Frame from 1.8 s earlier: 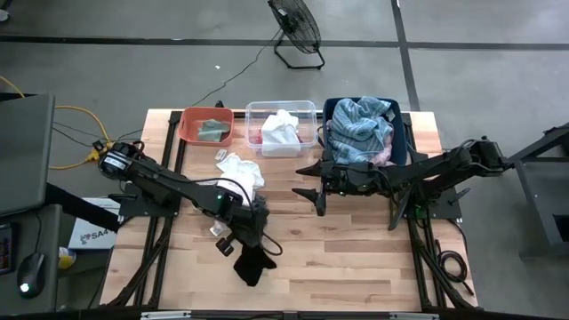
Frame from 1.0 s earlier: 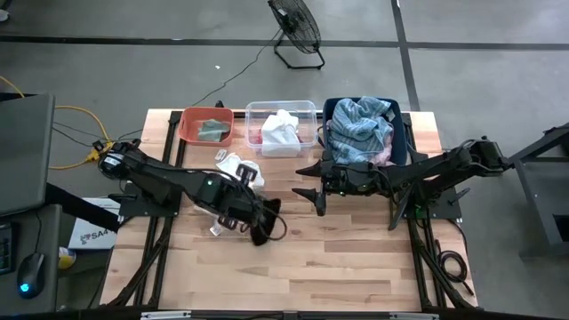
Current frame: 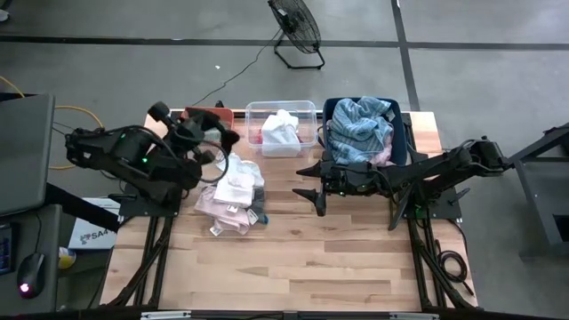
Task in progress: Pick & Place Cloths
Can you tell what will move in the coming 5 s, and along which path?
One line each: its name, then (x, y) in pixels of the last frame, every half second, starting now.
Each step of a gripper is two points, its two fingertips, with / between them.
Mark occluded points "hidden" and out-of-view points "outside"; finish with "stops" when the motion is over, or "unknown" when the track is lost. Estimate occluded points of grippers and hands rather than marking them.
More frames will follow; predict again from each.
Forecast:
black sock: (222, 136) (218, 131) (214, 125) (210, 120) stops
robot's left gripper: (203, 111)/(203, 111) (178, 83)/(178, 83) (174, 79)/(174, 79) (186, 89)/(186, 89) (208, 110)/(208, 110) (204, 120)/(204, 120) (200, 125)/(200, 125) (199, 119)/(199, 119) (199, 123)/(203, 126) (195, 115)/(201, 120) (217, 140)/(220, 146)

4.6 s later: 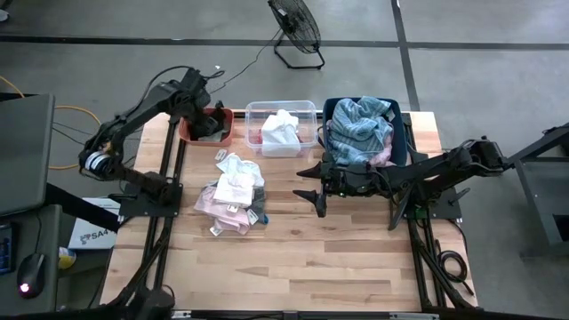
pinkish-white cloth: (235, 189) (235, 189) (235, 189) (235, 189) (234, 189) (233, 189) (234, 188) (234, 188) (234, 187) (236, 184) (243, 166)
robot's left gripper: (199, 119)/(204, 124) (221, 147)/(224, 153) (229, 180)/(228, 188) (231, 183)/(231, 191) (229, 186)/(228, 193) (228, 190)/(228, 190) (230, 189)/(230, 189) (237, 176)/(237, 188) (237, 183)/(237, 184) (236, 175)/(236, 176) (239, 168)/(239, 169)

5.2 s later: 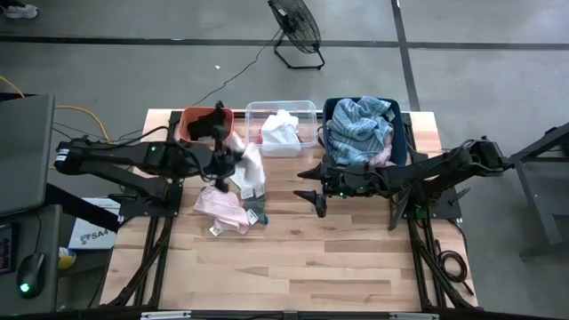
pinkish-white cloth: (246, 159) (258, 122) (271, 112) (277, 120) stops
robot's left gripper: (246, 154)/(246, 154) (259, 111)/(259, 111) (261, 105)/(262, 105) (271, 119)/(271, 120) (273, 124)/(275, 126) (253, 113)/(261, 127) (220, 142)/(229, 154) (225, 162)/(234, 170) (231, 164)/(240, 174) stops

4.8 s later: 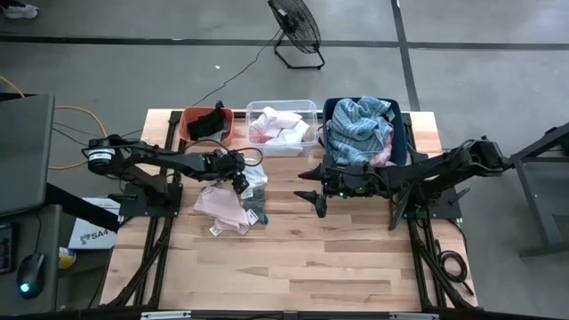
white sock: (244, 172) (243, 172) (241, 172) (240, 172) (240, 173) (238, 175) (234, 170) (230, 148) (204, 109) (202, 123) (208, 135)
robot's left gripper: (234, 167)/(242, 177) (231, 170)/(237, 177) (231, 176)/(231, 176) (231, 176)/(231, 176) (232, 177)/(232, 177) (233, 177)/(233, 177) (233, 168)/(233, 168) (223, 142)/(223, 142) (191, 103)/(191, 103) (199, 107)/(199, 107) (206, 121)/(206, 121)
robot's right gripper: (294, 192)/(298, 177) (294, 192)/(298, 177) (298, 196)/(302, 180) (316, 193)/(319, 180) (335, 188)/(338, 176) (341, 188)/(343, 177) stops

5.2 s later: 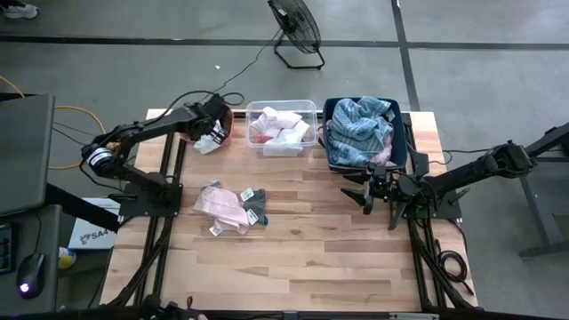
white sock: (210, 137) (205, 125) (197, 103) (211, 86) (211, 101) (211, 116) (210, 122) (209, 123) stops
robot's left gripper: (205, 122)/(205, 122) (197, 105)/(197, 105) (189, 83)/(189, 83) (198, 76)/(198, 76) (191, 103)/(191, 103) (196, 115)/(196, 115) (206, 124)/(206, 124) (208, 130)/(208, 130) (201, 121)/(211, 124) (201, 138)/(211, 144) (203, 174)/(212, 181)

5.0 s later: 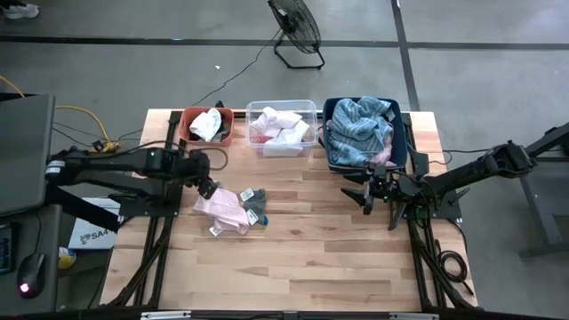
pink cloth: (222, 210) (222, 210) (222, 210) (227, 205) (232, 200) (243, 183) (262, 148) (266, 116) (281, 103) (279, 112) (278, 120)
robot's left gripper: (203, 174)/(212, 181) (203, 197)/(212, 203) (201, 198)/(210, 204) (205, 201)/(205, 201) (222, 189)/(222, 189) (244, 169)/(244, 169) (244, 125)/(244, 125) (261, 87)/(261, 87) (271, 70)/(271, 70) (277, 83)/(277, 83) (274, 111)/(274, 111)

